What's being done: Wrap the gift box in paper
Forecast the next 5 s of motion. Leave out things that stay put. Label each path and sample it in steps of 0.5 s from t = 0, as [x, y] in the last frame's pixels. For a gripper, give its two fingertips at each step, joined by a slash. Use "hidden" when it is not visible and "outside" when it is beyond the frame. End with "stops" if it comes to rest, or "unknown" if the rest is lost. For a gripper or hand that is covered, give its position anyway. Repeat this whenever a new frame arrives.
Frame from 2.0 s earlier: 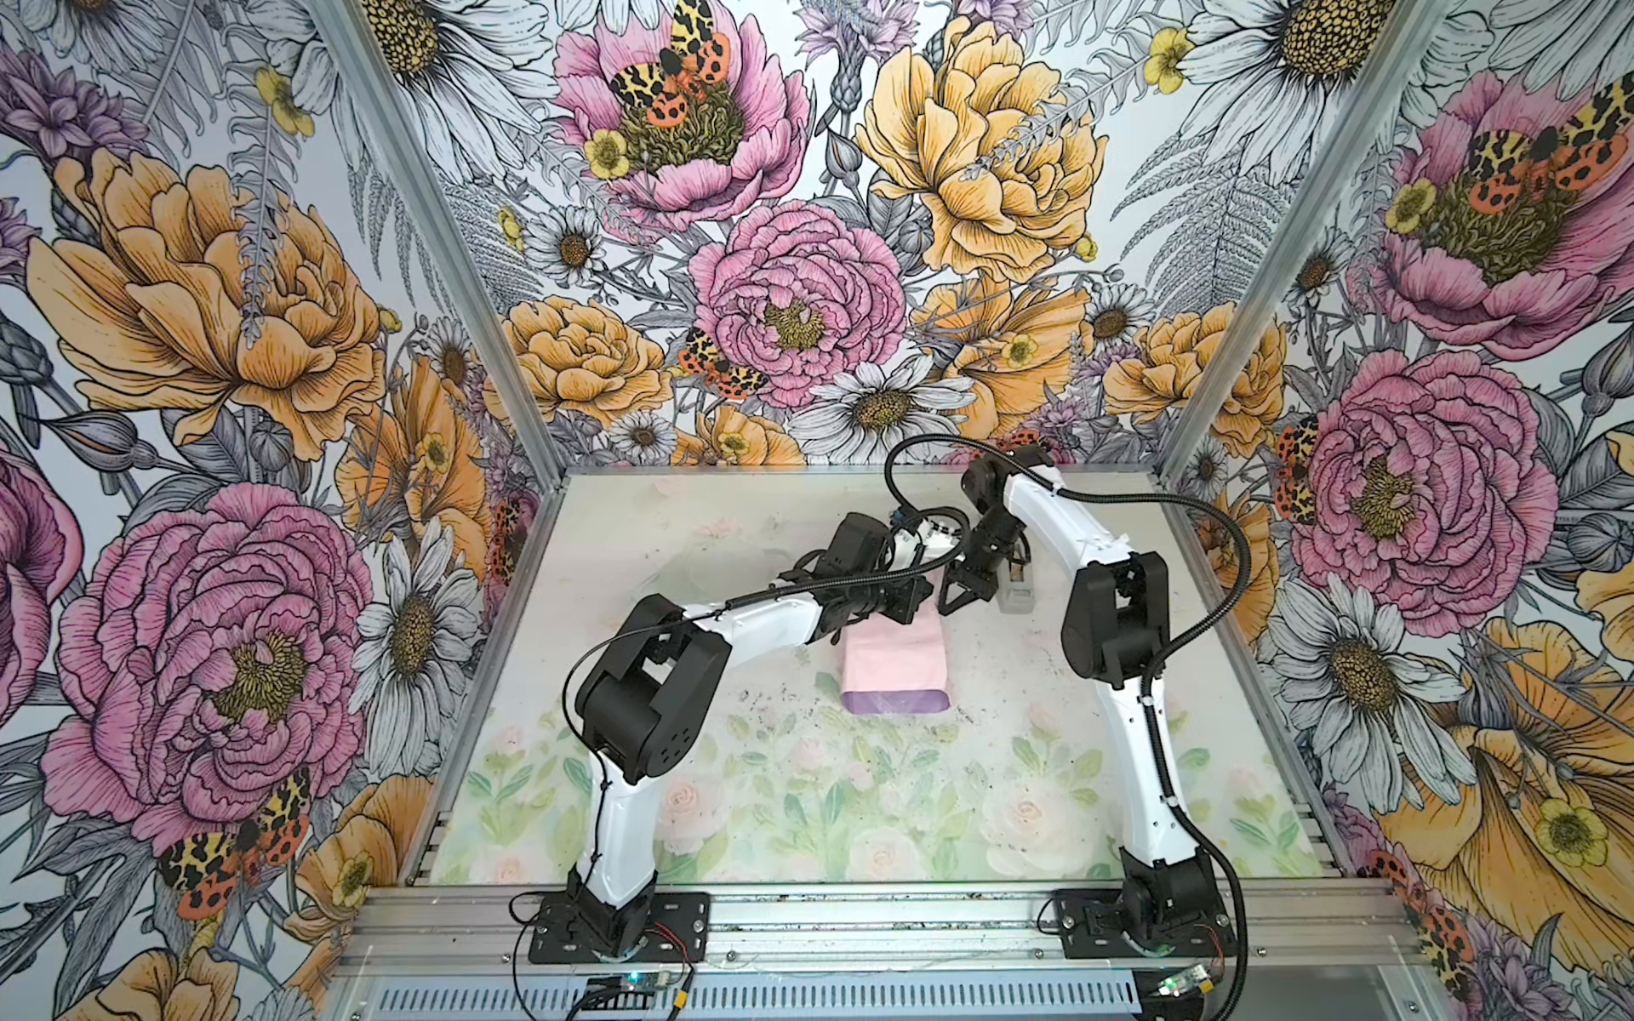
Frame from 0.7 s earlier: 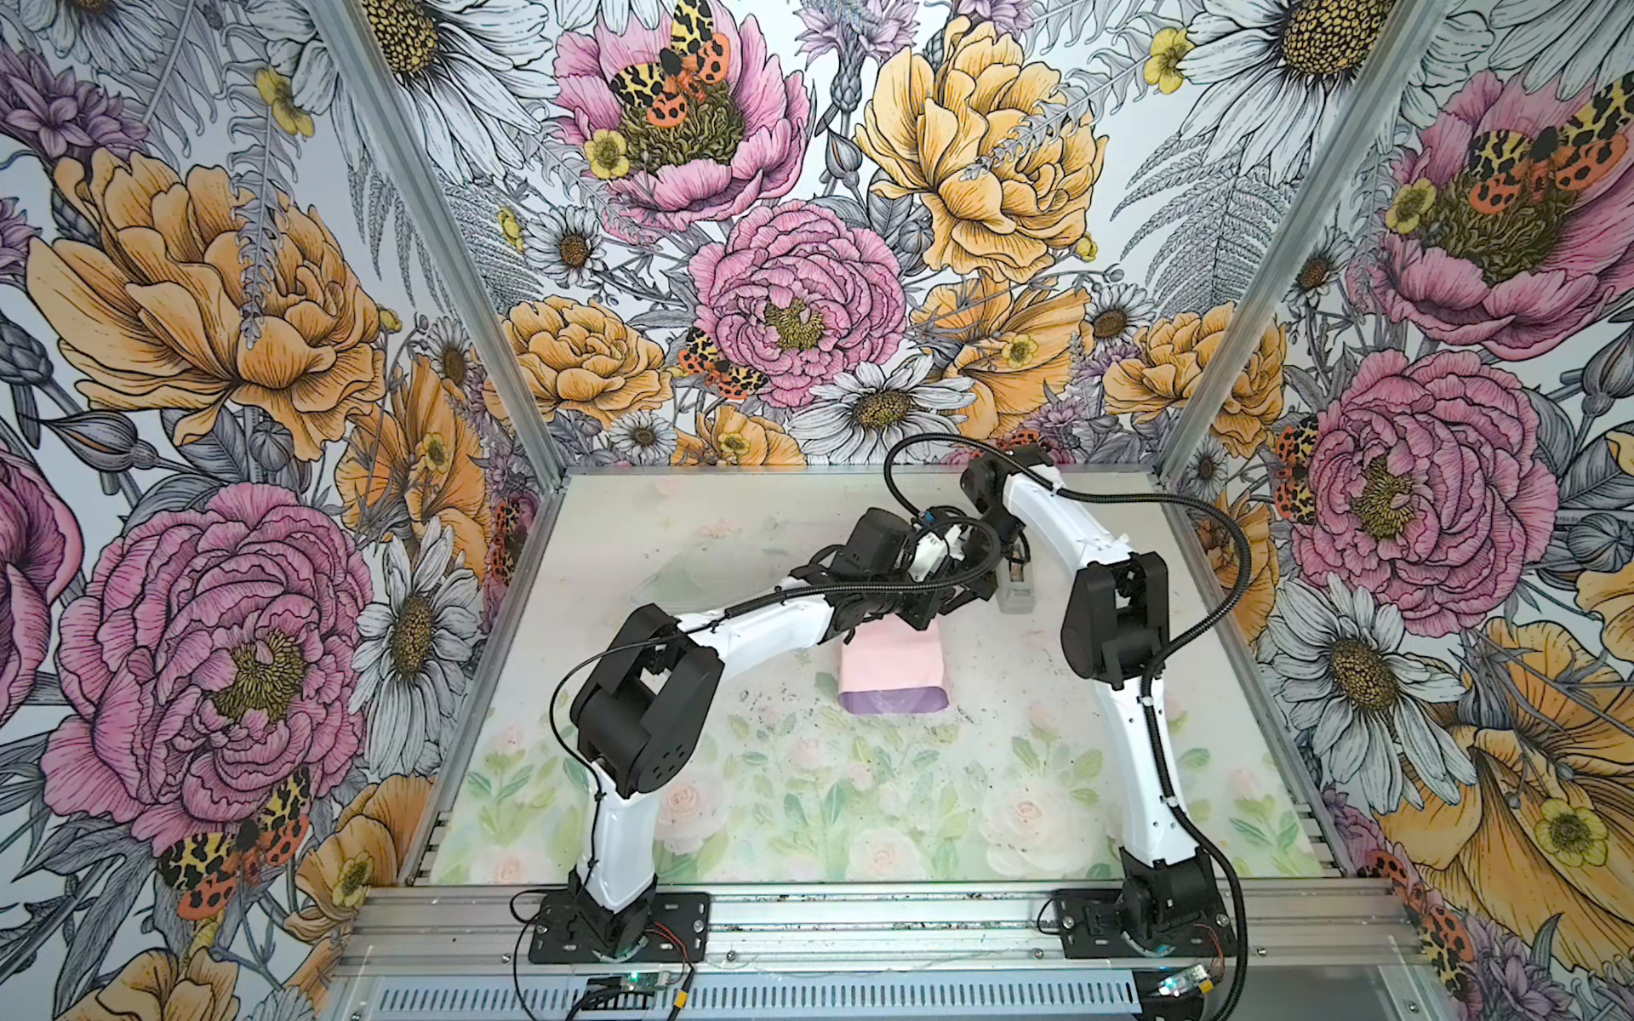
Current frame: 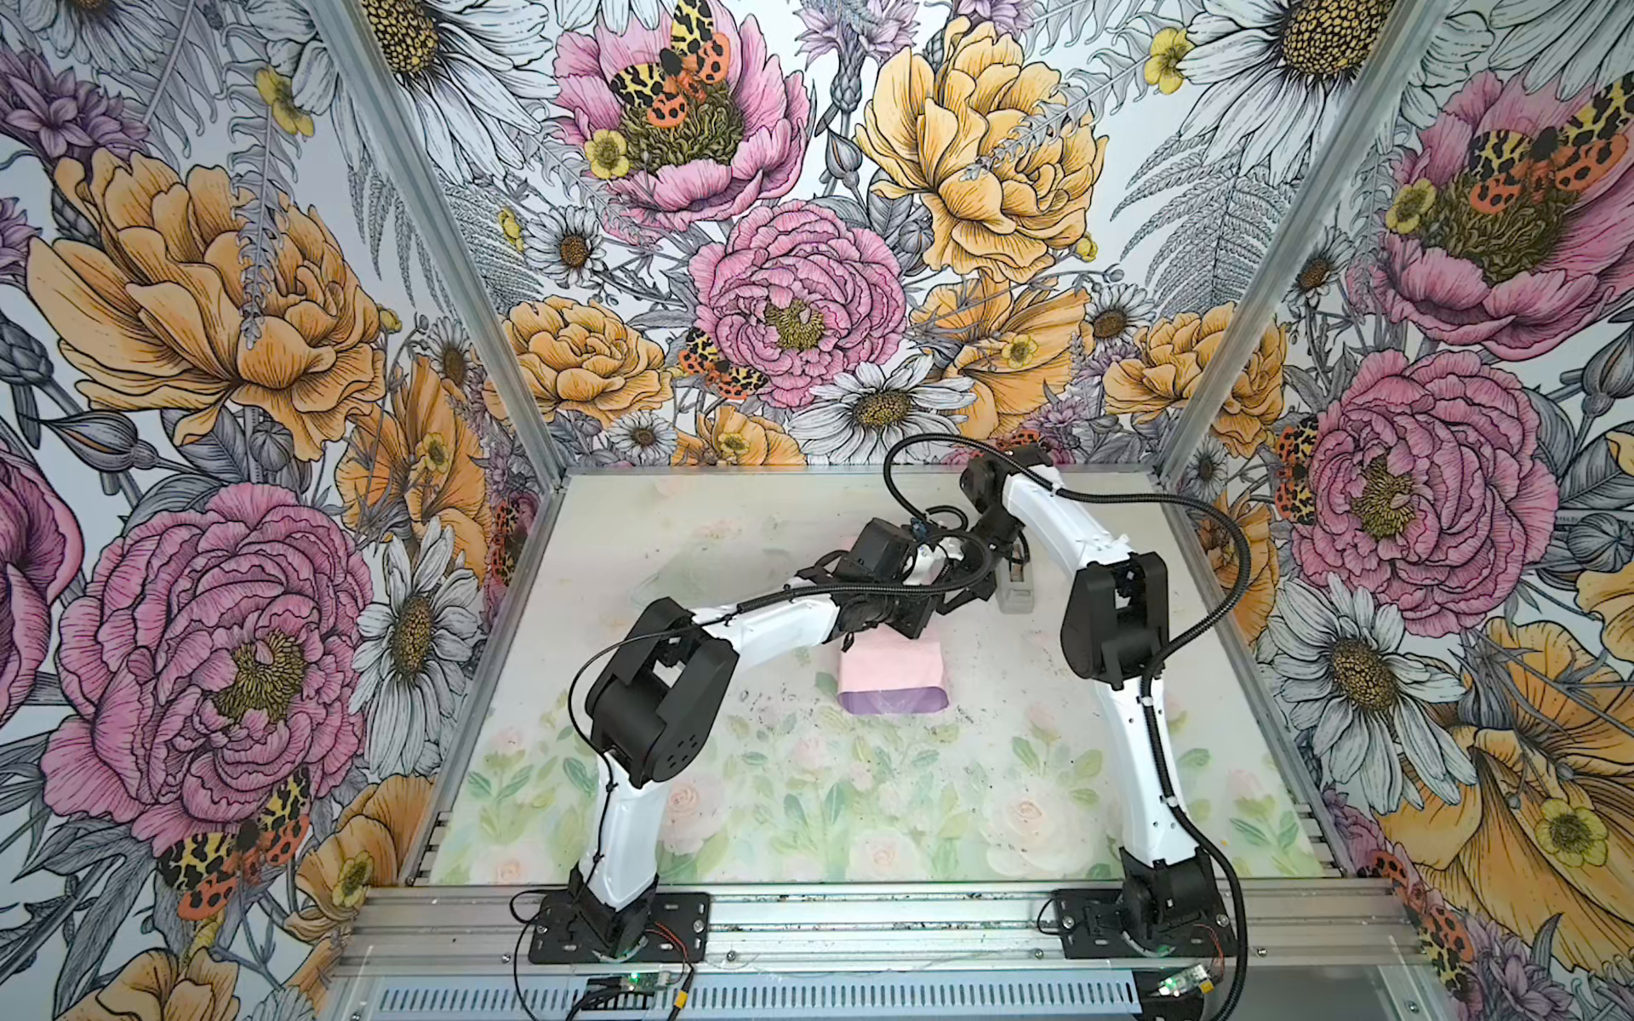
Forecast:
robot's right gripper: [942, 612]/[942, 612] [942, 612]/[942, 611] [945, 614]/[945, 607] [948, 613]/[950, 605] [947, 608]/[949, 600] [941, 603]/[944, 595] [940, 601]/[944, 591] [958, 591]/[966, 582] [956, 603]/[962, 600] [939, 598]/[944, 596] [933, 603]/[937, 602]

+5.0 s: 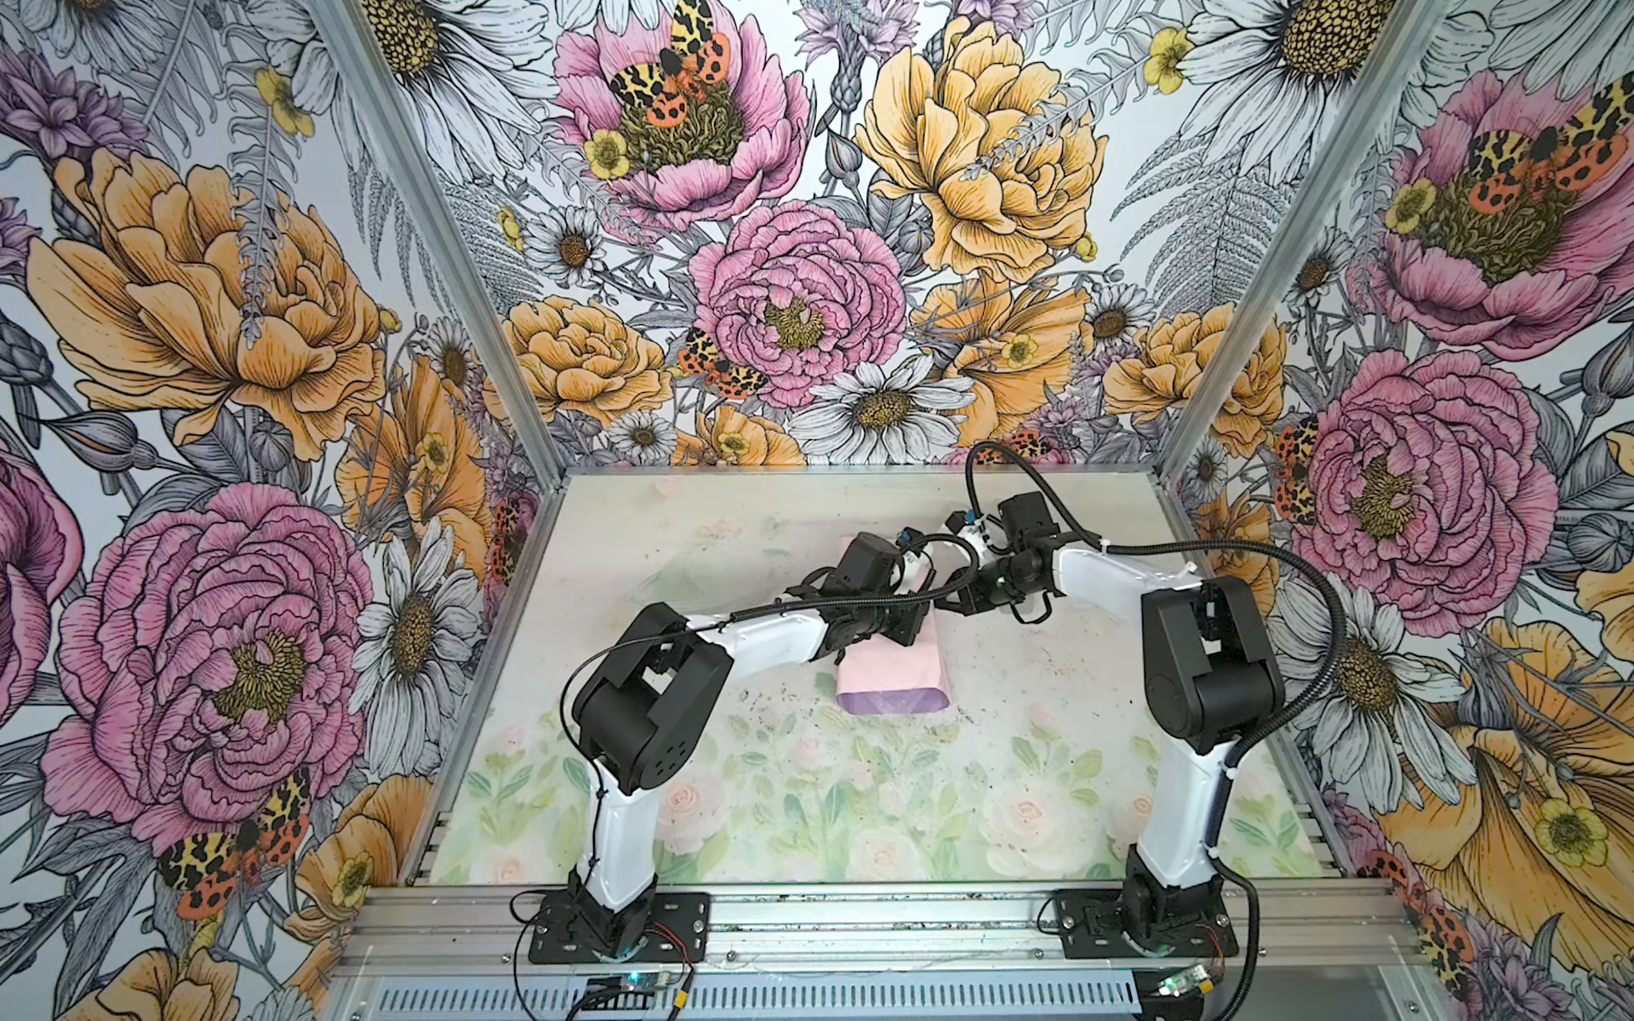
robot's left gripper: [924, 609]/[924, 610] [880, 572]/[904, 576] [810, 617]/[837, 605] [836, 622]/[860, 611] [841, 614]/[867, 603] [838, 617]/[864, 607] [838, 617]/[864, 607] [839, 619]/[864, 609] [841, 618]/[862, 610] [817, 615]/[849, 607] [798, 671]/[833, 665]
robot's right gripper: [933, 603]/[937, 602] [947, 591]/[971, 591] [919, 605]/[951, 611] [914, 607]/[934, 612] [919, 611]/[947, 615] [924, 605]/[944, 606] [927, 610]/[935, 611] [930, 604]/[950, 608] [925, 610]/[940, 612] [946, 624]/[976, 621] [943, 653]/[972, 647]

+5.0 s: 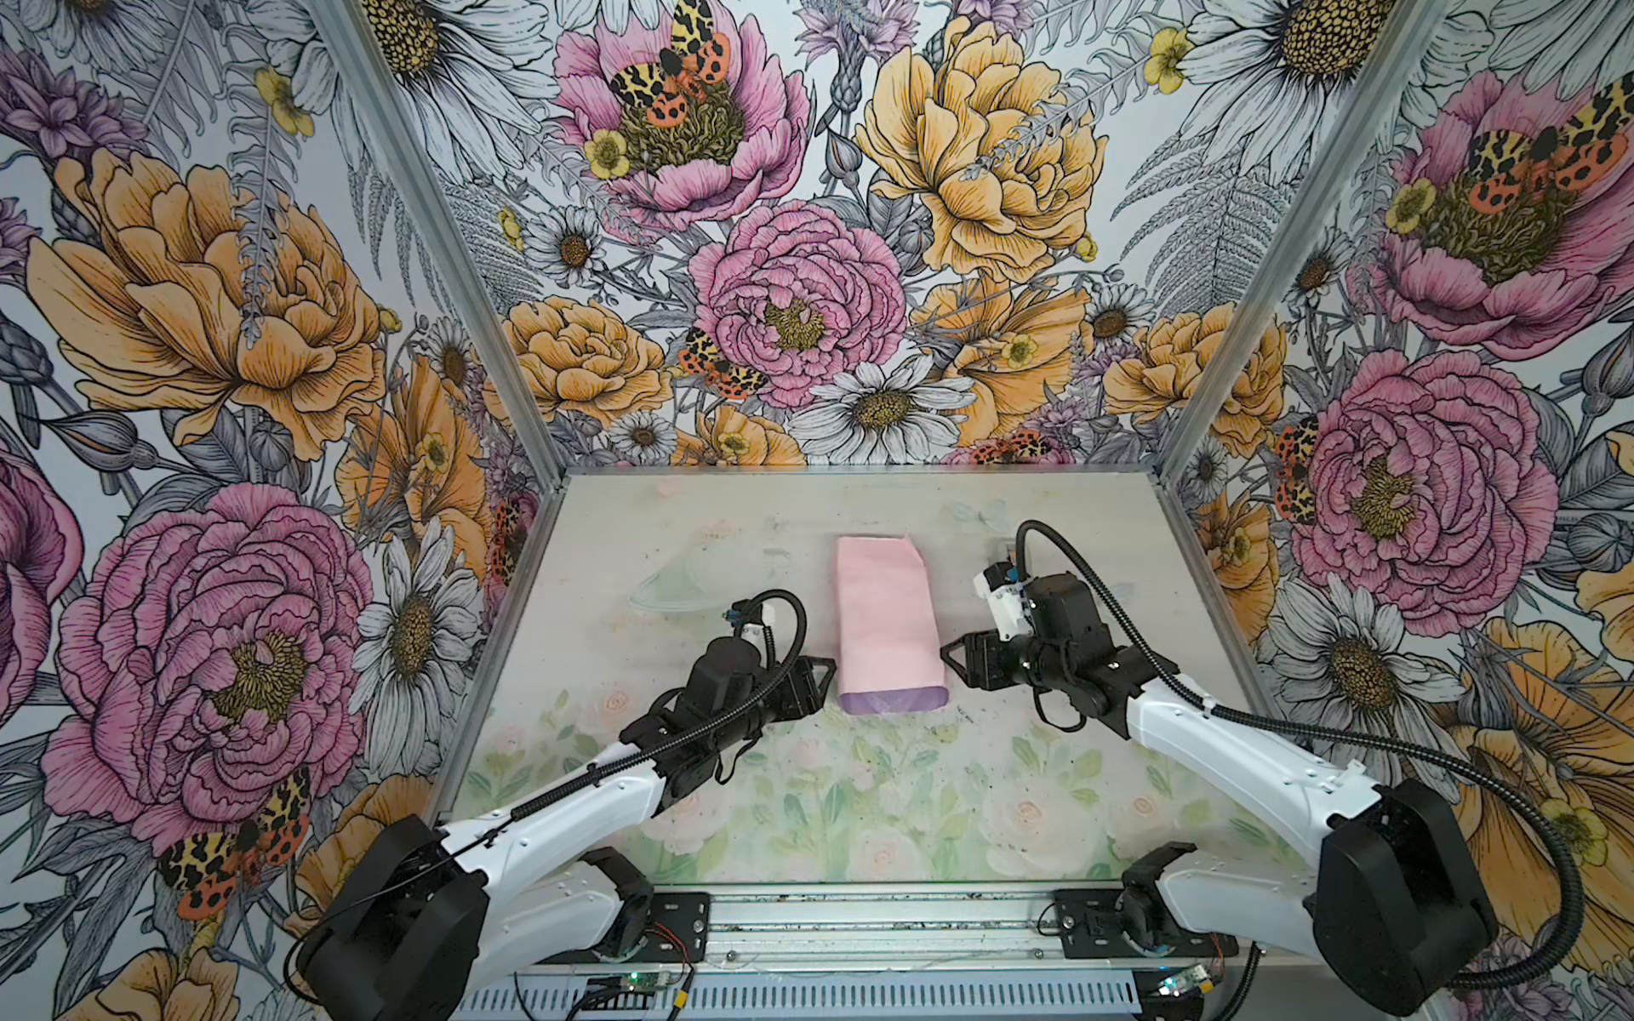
robot's left gripper: [798, 671]/[833, 665] [819, 687]/[854, 685] [827, 683]/[860, 681] [828, 675]/[857, 674] [838, 671]/[857, 673] [839, 673]/[853, 675] [853, 662]/[860, 664] [855, 664]/[867, 667] [832, 663]/[865, 667] [805, 671]/[836, 672] [837, 664]/[856, 666]
robot's right gripper: [943, 653]/[972, 647] [930, 667]/[960, 659] [928, 676]/[958, 669] [932, 678]/[958, 672] [933, 672]/[961, 666] [937, 666]/[960, 660] [935, 662]/[947, 659] [933, 660]/[948, 657] [937, 662]/[939, 662] stops

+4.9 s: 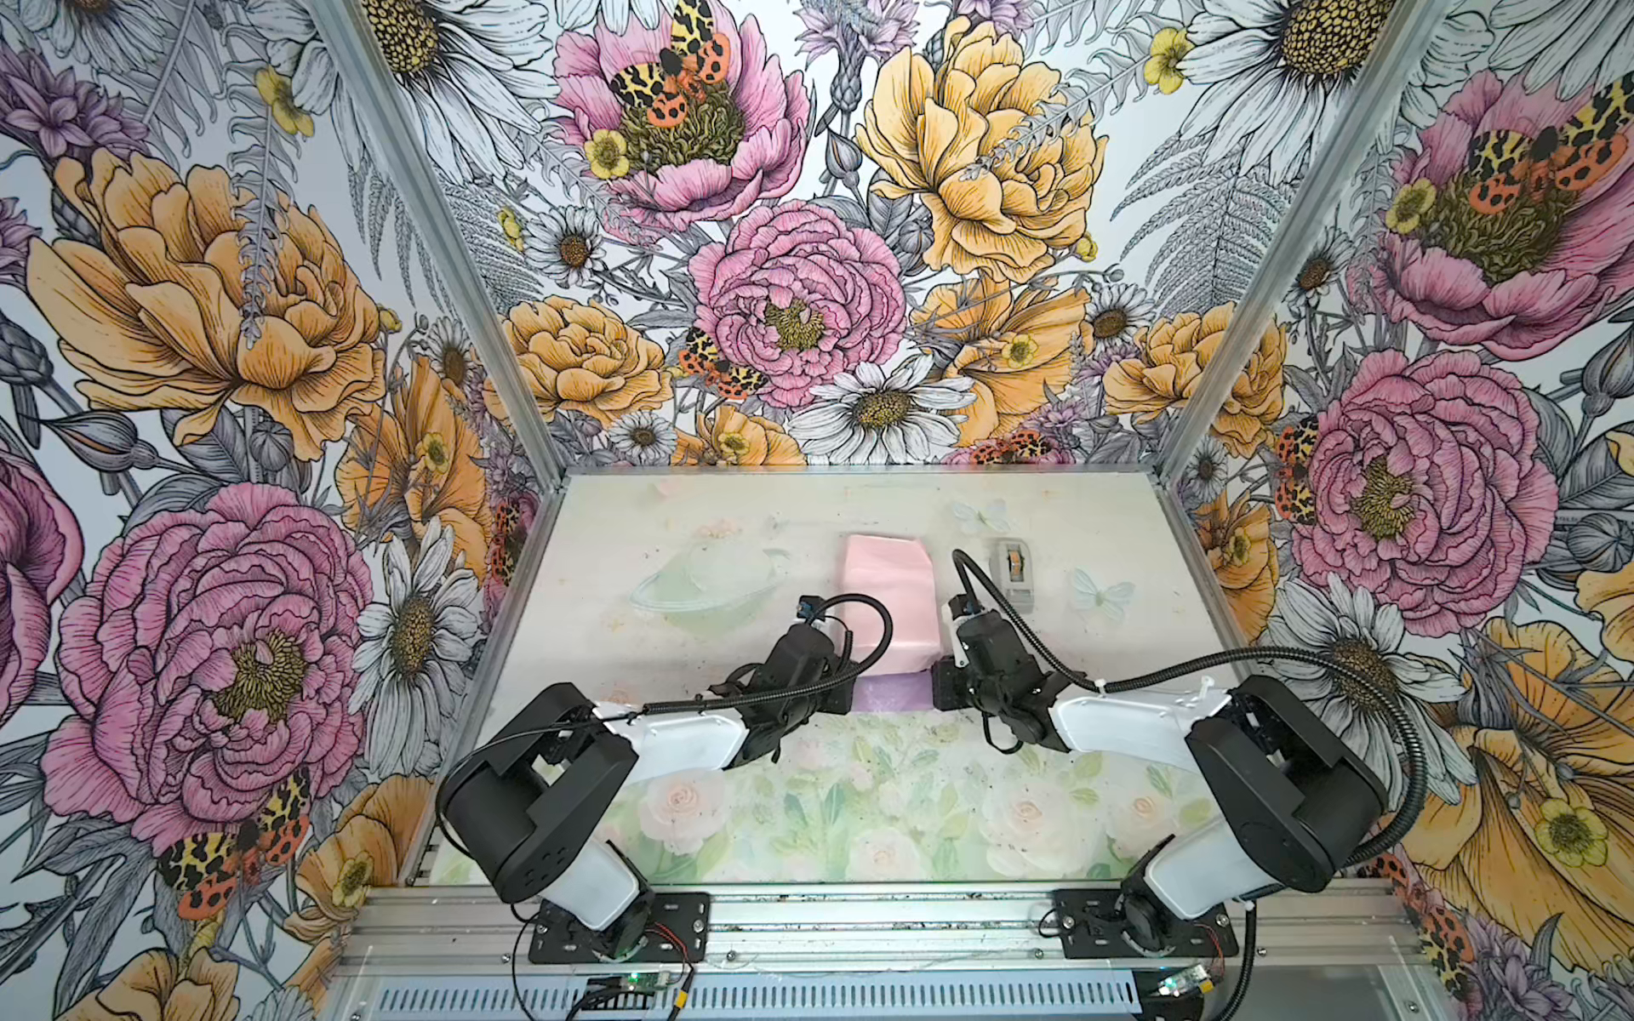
robot's left gripper: [832, 666]/[856, 668] [844, 672]/[855, 674] [846, 673]/[853, 674] [850, 672]/[859, 674] [810, 664]/[838, 665] [802, 689]/[827, 690] [824, 683]/[845, 683] [838, 679]/[859, 681] [830, 637]/[871, 657] [866, 599]/[888, 649] [887, 603]/[900, 654]
robot's right gripper: [933, 670]/[937, 670] [930, 662]/[950, 660] [932, 665]/[943, 663] [932, 661]/[934, 661] [950, 652]/[973, 651] [970, 670]/[990, 671] [948, 676]/[966, 675] [934, 674]/[947, 673] stops

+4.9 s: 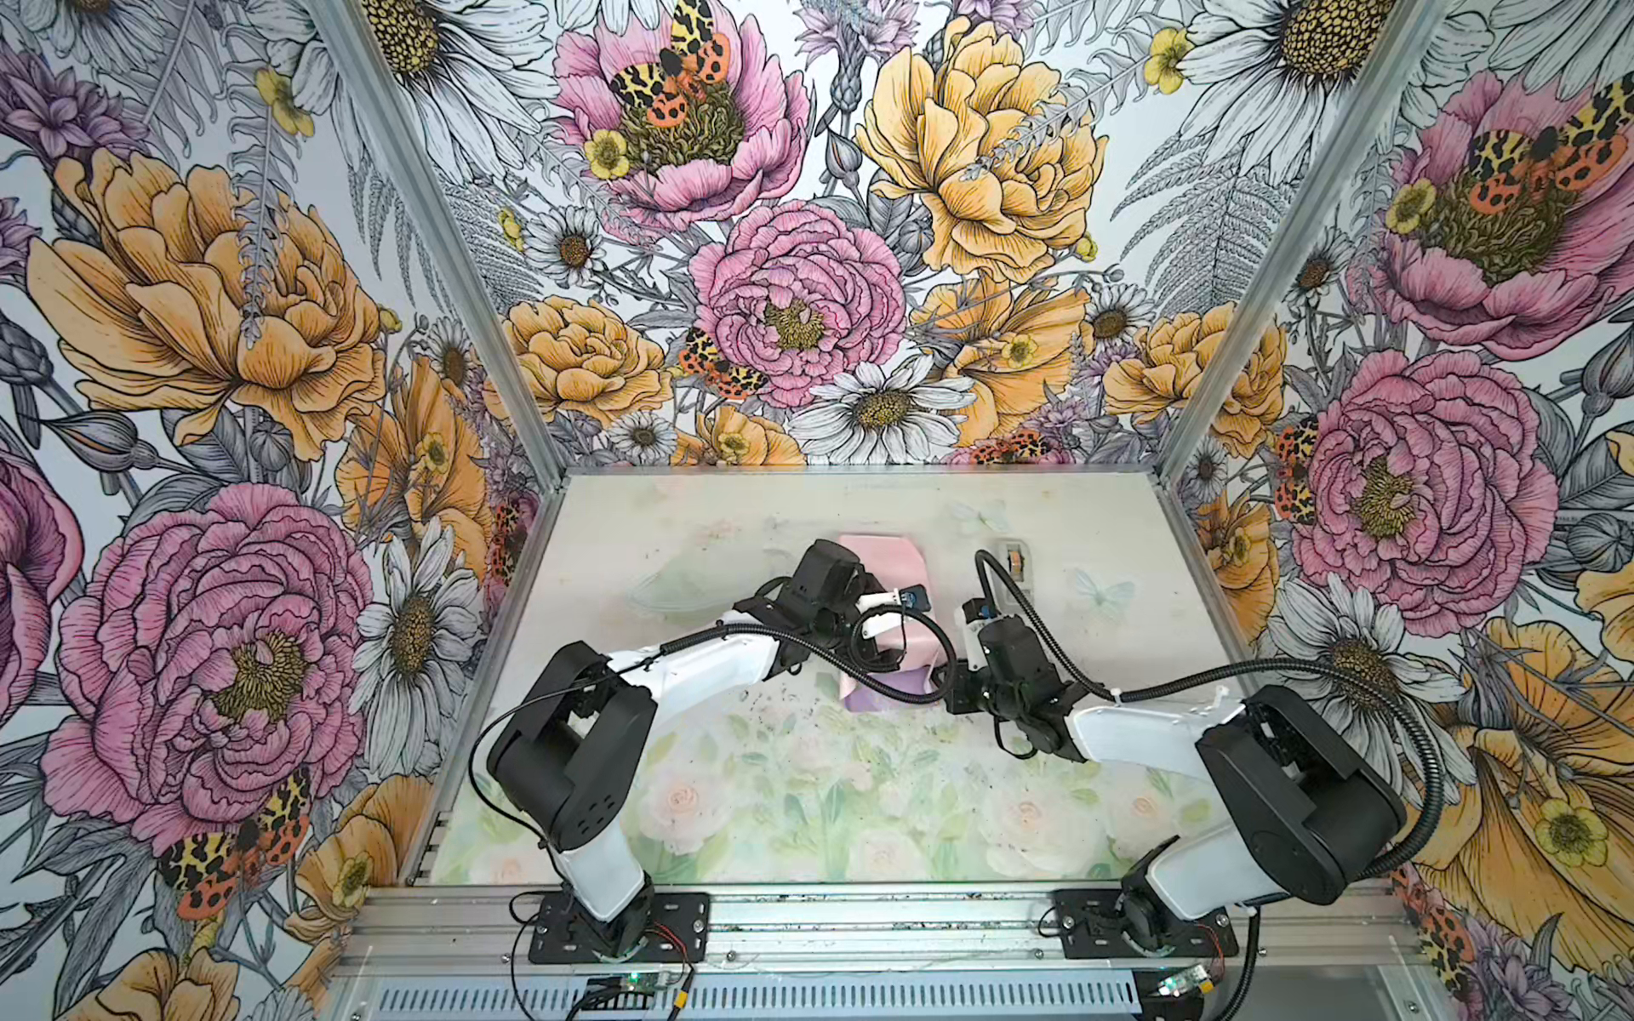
robot's right gripper: [933, 674]/[945, 673] [938, 676]/[950, 675] [954, 670]/[961, 670] [935, 671]/[938, 670] [917, 664]/[921, 664] [908, 671]/[912, 670] [910, 671]/[924, 668] [950, 658]/[958, 658] [931, 661]/[943, 661] [936, 619]/[959, 619] [930, 631]/[944, 630]

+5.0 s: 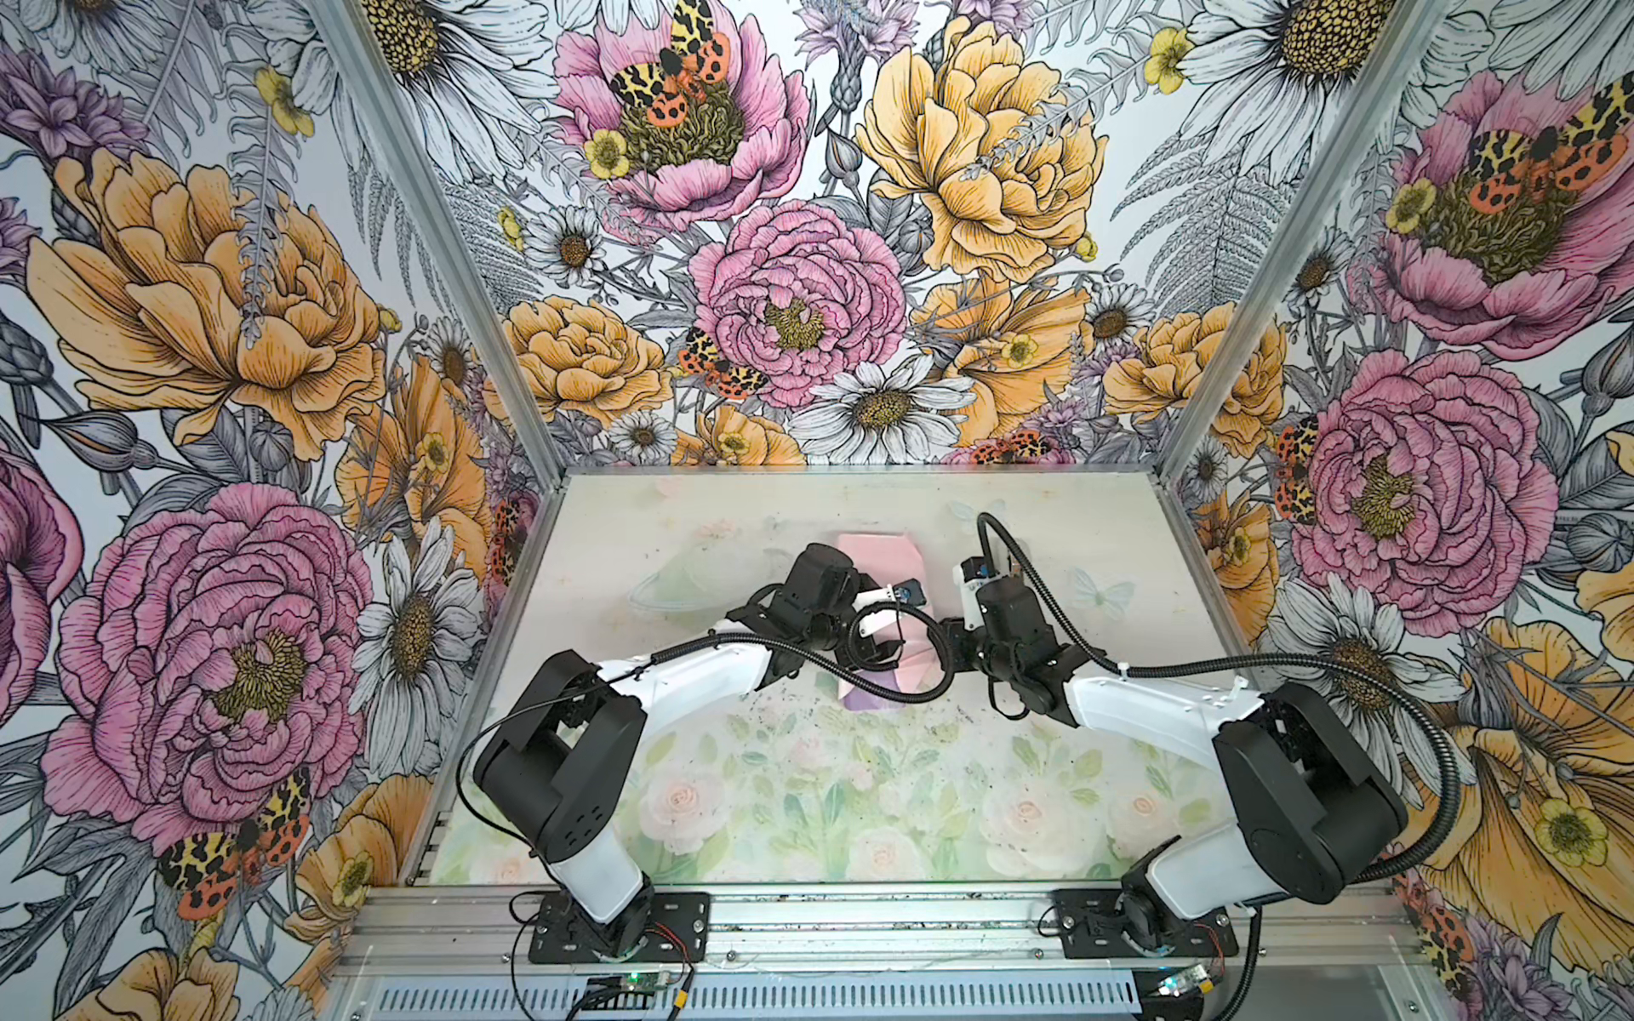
robot's left gripper: [886, 597]/[900, 641] [888, 609]/[898, 646] [896, 607]/[906, 645] [907, 609]/[913, 636] [904, 621]/[909, 645] [907, 622]/[911, 642] [900, 617]/[907, 644] [837, 588]/[855, 601] [811, 678]/[818, 680] [837, 687]/[842, 690] [853, 681]/[858, 683]

